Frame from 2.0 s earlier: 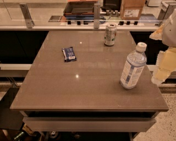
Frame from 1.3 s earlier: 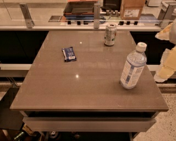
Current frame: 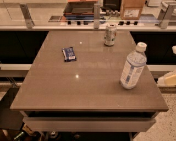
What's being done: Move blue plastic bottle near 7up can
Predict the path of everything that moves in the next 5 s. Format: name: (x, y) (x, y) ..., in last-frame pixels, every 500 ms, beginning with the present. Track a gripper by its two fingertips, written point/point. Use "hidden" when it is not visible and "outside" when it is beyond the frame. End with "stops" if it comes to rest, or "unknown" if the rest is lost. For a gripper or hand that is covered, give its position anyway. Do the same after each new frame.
robot gripper: (159, 83)/(173, 49) (156, 84)/(172, 52) (154, 85)/(169, 56) (150, 87)/(164, 59) (145, 91)/(157, 62) (139, 92)/(151, 63) (132, 91)/(144, 62) (128, 87)/(140, 61) (125, 83)/(137, 61) (123, 77)/(134, 61) (122, 72)/(131, 61)

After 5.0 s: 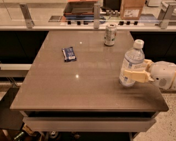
clear plastic bottle with blue label: (132, 65) (135, 56) (141, 49) (139, 48) (138, 44) (137, 38) (138, 34) (135, 32) (130, 31) (126, 31) (125, 31)
robot gripper: (122, 72)/(131, 61) (125, 63)/(134, 53) (130, 55)/(140, 46) (129, 54)/(139, 45) (128, 49)/(138, 41) (127, 42)/(137, 36) (128, 37)/(138, 33) (126, 35)/(135, 31) (121, 34)/(130, 29) (117, 33)/(127, 29) (116, 34)/(126, 30)

